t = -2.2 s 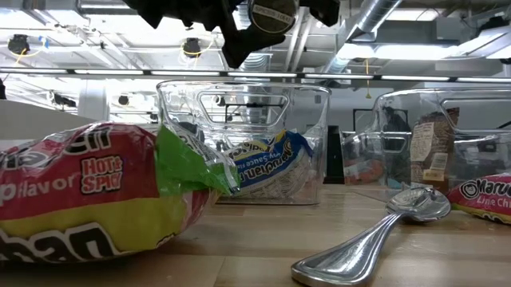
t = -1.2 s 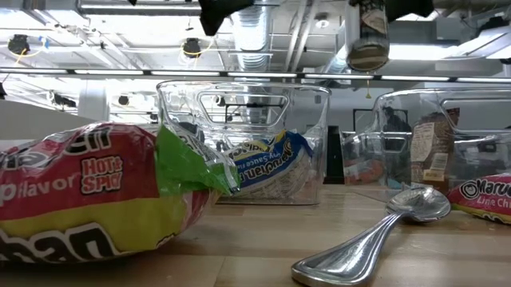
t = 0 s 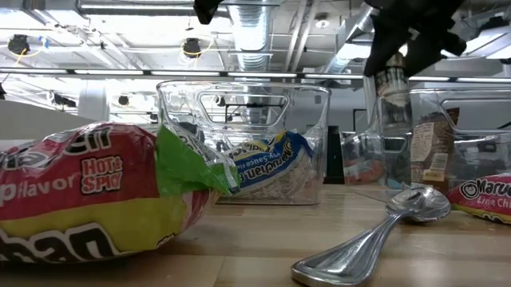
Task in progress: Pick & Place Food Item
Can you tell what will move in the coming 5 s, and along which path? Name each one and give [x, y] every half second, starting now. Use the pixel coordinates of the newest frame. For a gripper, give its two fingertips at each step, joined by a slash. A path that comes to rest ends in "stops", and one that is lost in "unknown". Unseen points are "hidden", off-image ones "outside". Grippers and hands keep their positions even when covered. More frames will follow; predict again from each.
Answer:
spice jar with tan lid: [390, 94] [395, 130] [397, 142] [397, 150] [396, 153] stops
robot's left gripper: outside outside outside outside outside outside outside outside outside [244, 10]/outside [218, 61]/[232, 34]
robot's right gripper: [364, 75]/[387, 84] [366, 107]/[388, 114] [368, 124]/[392, 130] [367, 126]/[392, 131] [364, 127]/[390, 133] [362, 128]/[387, 134] [359, 128]/[391, 135] [357, 80]/[384, 97] outside/[372, 28] outside/[370, 31] [356, 5]/[376, 40]

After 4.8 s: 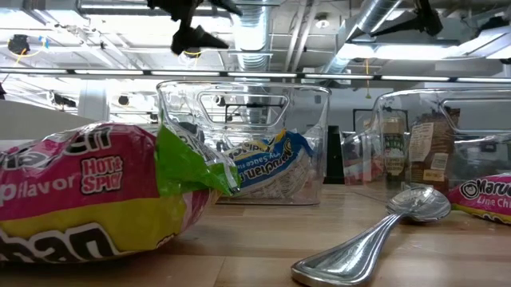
robot's left gripper: [228, 47]/[241, 17] [219, 62]/[235, 36] [242, 60]/[256, 32] [249, 118]/[266, 96] [258, 150]/[277, 132] [256, 163]/[276, 145] [276, 151]/[297, 131] [281, 125]/[302, 107] [265, 169]/[290, 155] [268, 168]/[293, 153] [272, 179]/[296, 162]
robot's right gripper: outside/[372, 34] [371, 25]/[390, 51] [378, 38]/[397, 56] [378, 43]/[397, 60] stops

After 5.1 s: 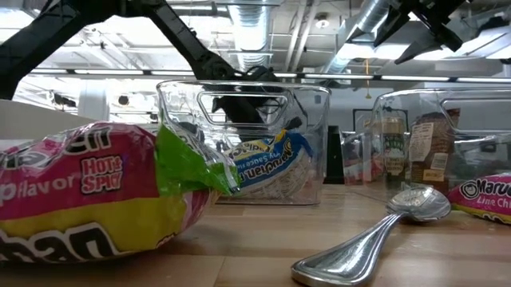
red ramen packet: hidden hidden hidden [307, 173] [312, 166] [312, 115] [302, 50] [277, 40] [257, 58] [252, 87] [249, 114]
robot's left gripper: [278, 183]/[300, 165] [285, 180]/[302, 165] [290, 175]/[299, 168] [299, 170]/[301, 168] [310, 157]/[311, 157] [313, 106]/[314, 106] [303, 17]/[303, 16] [257, 13]/[257, 13] [239, 45]/[238, 44] [234, 70]/[233, 70] [236, 99]/[236, 99]

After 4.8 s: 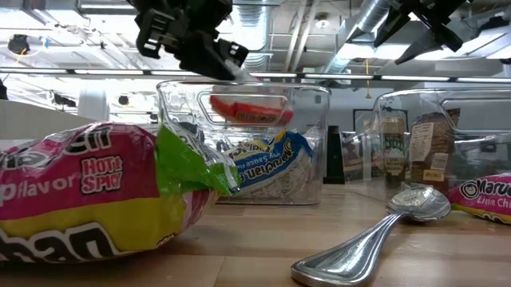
red ramen packet: [251, 99] [248, 131] [252, 138] [252, 141] [252, 145] [252, 147] stops
robot's left gripper: [234, 81]/[234, 81] [237, 119]/[237, 119] [242, 127]/[241, 127] [240, 128]/[236, 129] [238, 124]/[235, 127] [240, 94]/[240, 94] [250, 34]/[250, 33] [259, 57]/[259, 57] [262, 87]/[262, 87] [247, 113]/[247, 113] [239, 124]/[239, 124]
robot's right gripper: [377, 46]/[398, 61] [370, 56]/[392, 70] [367, 59]/[388, 73] [363, 56]/[384, 70] [362, 55]/[383, 70] [362, 55]/[383, 69] [360, 53]/[381, 68] [359, 52]/[379, 67] [365, 57]/[375, 64] stops

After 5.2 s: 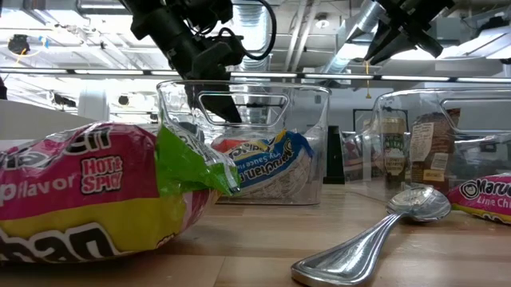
robot's left gripper: [240, 124]/[240, 124] [255, 81]/[255, 81] [239, 6]/[239, 6] outside [200, 14]/[200, 14] [198, 16]/[198, 16] [199, 15]/[199, 15] [199, 15]/[199, 15] [200, 14]/[200, 14] outside outside
robot's right gripper: [367, 59]/[372, 62] [368, 59]/[372, 62] [368, 59]/[372, 63] [368, 59]/[372, 63] [369, 56]/[372, 61] [397, 36]/[400, 42] [438, 8]/[438, 8] outside outside outside outside

